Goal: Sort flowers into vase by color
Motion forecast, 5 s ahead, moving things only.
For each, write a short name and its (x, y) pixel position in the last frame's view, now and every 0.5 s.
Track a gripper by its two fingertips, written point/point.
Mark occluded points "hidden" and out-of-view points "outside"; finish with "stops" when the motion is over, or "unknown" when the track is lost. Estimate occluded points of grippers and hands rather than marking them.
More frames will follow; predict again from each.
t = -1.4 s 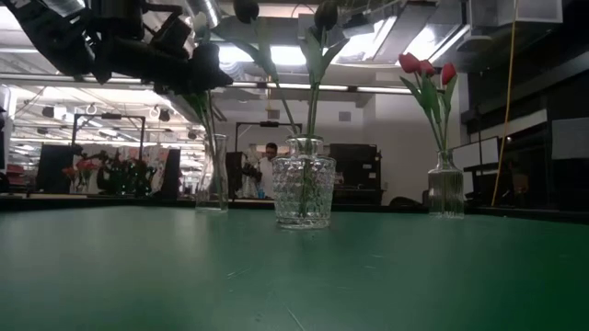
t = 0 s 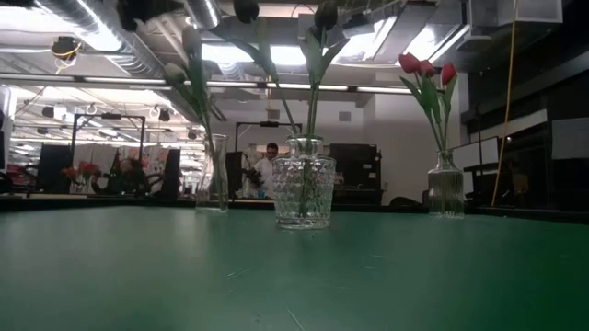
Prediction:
robot's left gripper: (188, 9)/outside outside outside outside (156, 47)/(142, 12) (159, 83)/(147, 52) (159, 89)/(148, 61) stops
robot's right gripper: outside outside outside outside outside/(478, 2) (490, 9)/(465, 35) (464, 74)/(451, 94) (462, 85)/(450, 104) stops

